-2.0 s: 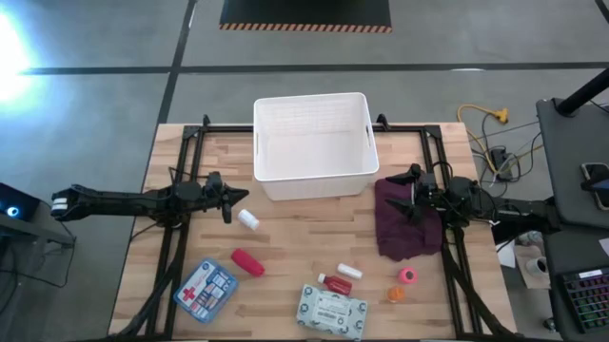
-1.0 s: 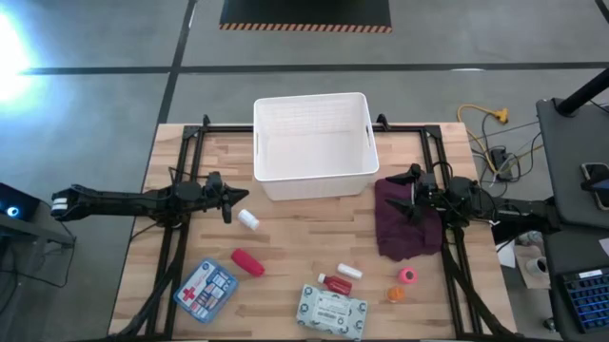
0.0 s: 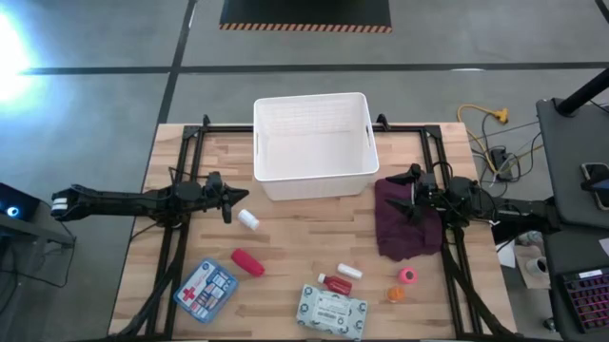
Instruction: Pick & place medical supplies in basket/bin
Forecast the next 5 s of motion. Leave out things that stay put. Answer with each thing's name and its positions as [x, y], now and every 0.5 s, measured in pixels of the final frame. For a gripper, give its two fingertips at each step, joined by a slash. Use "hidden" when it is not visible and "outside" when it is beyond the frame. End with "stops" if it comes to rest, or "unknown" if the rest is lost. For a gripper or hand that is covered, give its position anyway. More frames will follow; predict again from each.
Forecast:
robot's left gripper: [248, 194]/[248, 194] [248, 194]/[248, 194] [248, 194]/[248, 194] [248, 194]/[248, 194] [248, 194]/[248, 194] [248, 194]/[248, 194] [251, 213]/[251, 213] [251, 193]/[251, 193] [235, 206]/[235, 212] [244, 214]/[237, 226] [250, 216]/[244, 228]
robot's right gripper: [384, 198]/[385, 180] [384, 198]/[385, 180] [384, 198]/[385, 180] [384, 198]/[385, 180] [387, 176]/[392, 164] [389, 176]/[384, 177] [400, 165]/[389, 164] [374, 178]/[380, 175] [382, 191]/[394, 182] [383, 199]/[395, 188] [386, 199]/[399, 187]

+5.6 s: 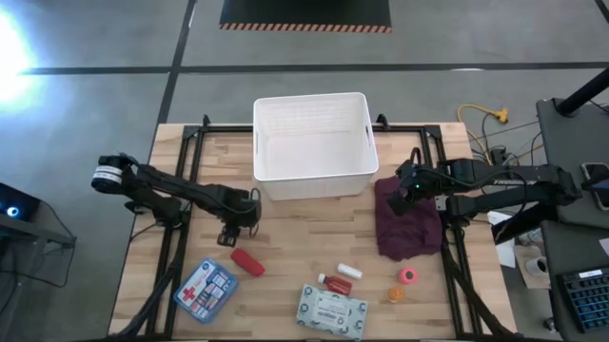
white pill bottle: hidden [255, 204] [275, 190] [295, 177] [300, 175] hidden hidden hidden hidden hidden hidden
pink tape roll: [407, 276] [407, 276] [407, 276] [407, 276] [407, 276] [407, 276] hidden hidden [369, 236] [335, 147] [301, 148]
robot's left gripper: [242, 219]/[240, 228] [256, 201]/[258, 211] [263, 105]/[270, 115] [291, 132]/[298, 147] [270, 129]/[279, 147] [245, 151]/[254, 164] [227, 144]/[234, 158] [224, 143]/[231, 157] [225, 150]/[234, 163] [222, 163]/[231, 175] [231, 217]/[228, 232]
robot's right gripper: [386, 199]/[399, 187] [386, 199]/[399, 187] [384, 196]/[396, 183] [386, 203]/[397, 190] [413, 226]/[421, 211] [413, 263]/[425, 251] [410, 279]/[426, 270] [408, 277]/[415, 273] [375, 237]/[375, 237] [339, 139]/[343, 136] [320, 152]/[329, 132]

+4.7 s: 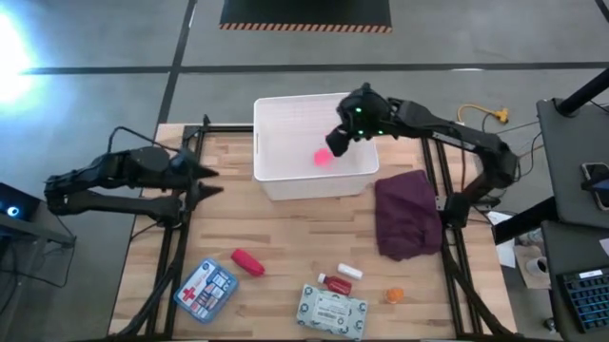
pink tape roll: [323, 157] [286, 142] stops
red bandage roll: [247, 262] [247, 262] [247, 262] [256, 218] [265, 173] [273, 128] [277, 148] [282, 169] [286, 178] stops
robot's left gripper: [225, 177]/[230, 191] [238, 229]/[233, 243] [248, 246]/[240, 262] [251, 251]/[244, 265] [236, 237]/[236, 240] [273, 129]/[275, 133] [291, 116]/[297, 128] [272, 138]/[276, 153] [252, 149]/[256, 164] [247, 134]/[252, 149] [244, 134]/[250, 148]
robot's right gripper: [327, 138]/[336, 130] [336, 159]/[346, 136] [354, 172]/[365, 149] [357, 171]/[368, 148] [359, 167]/[370, 145] [364, 154]/[380, 133] [381, 209]/[391, 186] [408, 283]/[419, 261] [403, 317]/[410, 293] [394, 305]/[403, 284] [388, 298]/[396, 283]

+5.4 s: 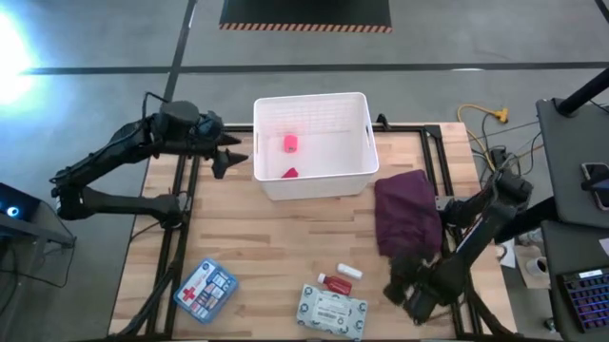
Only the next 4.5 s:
orange pill bottle: hidden hidden [326, 151] [312, 144] [314, 136] stops
blue first aid kit: [206, 290] [206, 290] [206, 290] [206, 290] [208, 291] [237, 266] [244, 251] [246, 253] [258, 256] [266, 256]
robot's left gripper: [240, 142]/[247, 156] [224, 177]/[228, 191] [215, 230]/[214, 244] [190, 244]/[197, 256] [208, 270]/[211, 284] [244, 224]/[250, 239] [215, 217]/[225, 229] [216, 238]/[223, 247] [230, 250]/[231, 253] [251, 248]/[253, 250]
robot's right gripper: [390, 270]/[395, 264] [366, 150]/[373, 145] [325, 128]/[337, 118] [305, 134]/[315, 113] [317, 135]/[327, 111] [329, 127]/[341, 104] [355, 193]/[363, 171] [334, 246]/[340, 235] [316, 253]/[318, 251] [307, 262]/[308, 260]

